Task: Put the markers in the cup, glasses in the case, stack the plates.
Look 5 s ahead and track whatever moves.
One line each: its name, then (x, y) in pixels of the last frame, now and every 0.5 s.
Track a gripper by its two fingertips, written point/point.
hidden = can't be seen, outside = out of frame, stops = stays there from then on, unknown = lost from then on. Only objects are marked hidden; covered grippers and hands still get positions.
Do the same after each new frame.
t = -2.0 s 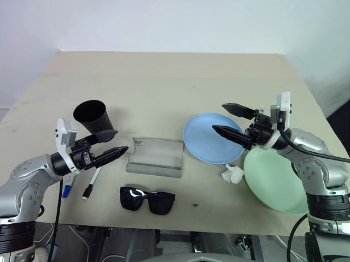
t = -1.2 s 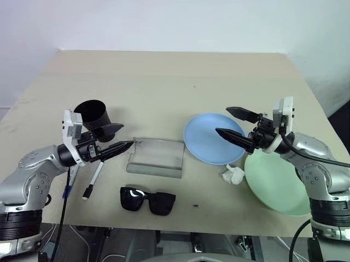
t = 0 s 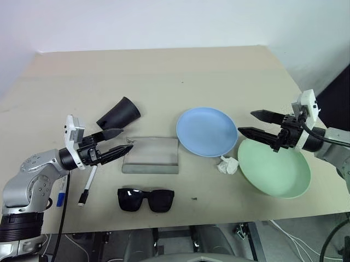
black cup: (120, 115) (122, 117) (120, 113) (115, 104) (110, 94) (101, 87) (97, 105) (99, 115) (98, 117) (105, 115) (112, 116)
blue-capped marker: (65, 183) (65, 183) (66, 182) (67, 182) (68, 181) stops
left gripper: (124, 130)/(133, 146) (115, 105)/(131, 121) (113, 100)/(127, 117) (110, 98)/(124, 113) (107, 95)/(121, 108) (102, 94)/(116, 105) (97, 110)/(112, 119) (98, 118)/(113, 127) (97, 120)/(112, 129) (92, 127)/(109, 135) (91, 122)/(104, 132)
right gripper: (250, 113)/(237, 129) (247, 112)/(235, 128) (249, 119)/(235, 133) (248, 120)/(233, 135) (247, 121)/(232, 137) (245, 121)/(230, 138) (245, 123)/(230, 139) (246, 125)/(231, 141) (246, 124)/(231, 141) (242, 122)/(227, 140) (237, 123)/(223, 140)

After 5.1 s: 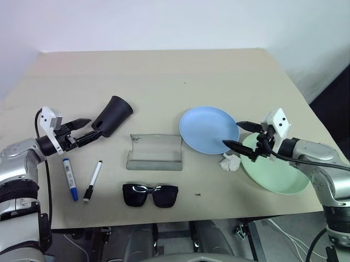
black cup: (113, 116) (113, 116) (112, 115) (109, 113) (104, 107) (100, 95) (93, 103) (92, 111) (91, 112) (84, 115) (77, 119)
blue-capped marker: (70, 180) (69, 180) (69, 180) (69, 180) (69, 180) (69, 180) (66, 181) (64, 182) (63, 182) (55, 187) (46, 192)
left gripper: (91, 120)/(103, 132) (101, 108)/(114, 120) (108, 107)/(120, 120) (108, 108)/(119, 120) (103, 100)/(114, 112) (97, 89)/(112, 97) (87, 98)/(107, 103) (87, 105)/(107, 112) (87, 111)/(109, 118) (80, 113)/(101, 121) (73, 115)/(94, 123)
right gripper: (236, 123)/(222, 141) (235, 125)/(221, 141) (238, 128)/(223, 144) (238, 130)/(223, 145) (238, 130)/(224, 146) (236, 129)/(221, 145) (236, 129)/(221, 146) (236, 129)/(221, 146) (236, 129)/(221, 146) (234, 127)/(220, 145) (230, 126)/(217, 143)

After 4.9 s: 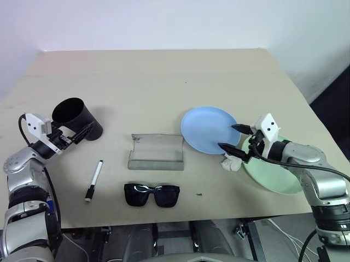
black cup: (77, 118) (77, 122) (79, 117) (85, 120) (81, 123) (79, 125) stops
blue-capped marker: (46, 192) (44, 193) (49, 192) (48, 192) (40, 196) (32, 202) (27, 205) stops
left gripper: (73, 115)/(94, 123) (72, 115)/(94, 122) (74, 114)/(97, 122) (88, 120)/(109, 128) (81, 123)/(101, 133) (74, 127)/(95, 138) (71, 129)/(91, 141) (65, 132)/(83, 145) (36, 131)/(57, 142) (46, 97)/(64, 113) (90, 95)/(104, 117)
right gripper: (231, 126)/(218, 144) (229, 125)/(216, 143) (229, 124)/(215, 142) (229, 126)/(215, 144) (228, 127)/(215, 144) (227, 126)/(214, 144) (225, 125)/(213, 143) (225, 127)/(213, 145) (222, 123)/(211, 142) (224, 118)/(213, 137) (234, 117)/(223, 135)

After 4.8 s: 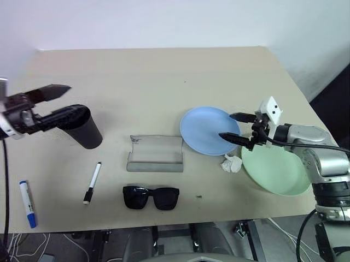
green plate: (277, 164) (277, 164) (277, 163) (277, 163) (276, 163) (272, 163) (267, 152) (255, 118) (228, 114) (211, 123) (211, 126)
crumpled white tissue: (231, 164) (232, 163) (232, 163) (232, 163) (231, 163) (227, 162) (224, 161) (223, 160) stops
left gripper: (72, 87)/(86, 109) (118, 107)/(129, 131) (150, 125)/(158, 150) (156, 137)/(162, 162) (151, 140)/(155, 165) (150, 141)/(155, 166) (148, 140)/(155, 165) (145, 137)/(152, 161) (143, 135)/(150, 159) stops
right gripper: (229, 115)/(218, 134) (242, 120)/(230, 138) (258, 126)/(244, 143) (278, 135)/(262, 151) (295, 144)/(279, 156) (298, 152)/(288, 158) (295, 140)/(291, 142) (285, 104)/(282, 106) (254, 99)/(252, 101) (231, 108)/(229, 110) (228, 119)/(224, 125)

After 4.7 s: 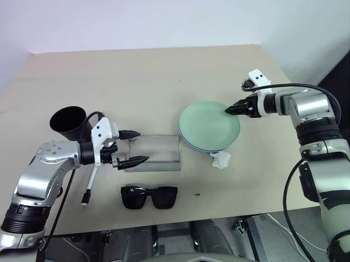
blue-capped marker: hidden hidden hidden (30, 204) (30, 204) (30, 204) (30, 204) (30, 204) (27, 207) (24, 212) (24, 213)
crumpled white tissue: (221, 159) (222, 160) (223, 160) (224, 158) (223, 145) (222, 124) (214, 122) (207, 121) (205, 120) stops
left gripper: (141, 134)/(150, 157) (142, 132)/(151, 155) (143, 130)/(152, 153) (144, 130)/(153, 153) (144, 132)/(153, 155) (141, 134)/(150, 157) (128, 140)/(140, 163) (115, 146)/(130, 168) (111, 145)/(125, 168) (108, 144)/(123, 167) (115, 146)/(129, 168)
right gripper: (227, 109)/(225, 111) (229, 126)/(224, 135) (230, 143)/(223, 158) (230, 151)/(221, 168) (227, 143)/(221, 152) (223, 124)/(219, 129) (218, 116)/(211, 126) (213, 108)/(204, 124) (193, 125)/(188, 142) (169, 148)/(170, 165) (156, 176)/(160, 196)

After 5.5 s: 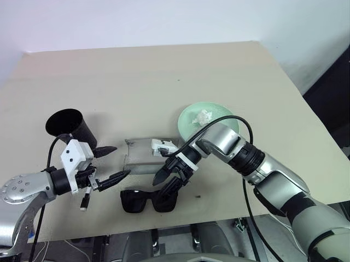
green plate: (208, 127) (208, 127) (202, 124) (201, 124) (201, 124) (201, 124) (201, 123) stops
crumpled white tissue: (203, 118) (202, 118) (197, 116) (195, 115) (195, 115) (195, 115) (195, 115) hidden hidden hidden hidden
black sunglasses: (149, 200) (149, 200) (145, 198) (144, 198) (144, 199) (144, 200) (141, 203) (138, 181) (140, 160) (138, 148) (142, 151)
gray glasses case: (151, 156) (151, 156) (148, 153) (144, 151) (144, 151) (144, 151) (144, 151) (145, 150) (146, 150) (147, 150) (146, 153)
left gripper: (118, 148)/(131, 170) (118, 150)/(132, 172) (118, 152)/(131, 174) (117, 155)/(131, 177) (113, 156)/(127, 178) (113, 154)/(127, 175) (115, 155)/(129, 177) (110, 156)/(124, 179) (96, 161)/(113, 181) (76, 166)/(97, 183) (77, 166)/(98, 184)
right gripper: (153, 185)/(155, 202) (147, 191)/(149, 210) (144, 193)/(145, 198) (138, 177)/(138, 182) (143, 185)/(144, 199) (143, 195)/(144, 207) (140, 198)/(141, 204) (138, 173)/(138, 178) (139, 153)/(139, 158) (137, 142)/(137, 147) (141, 148)/(141, 153)

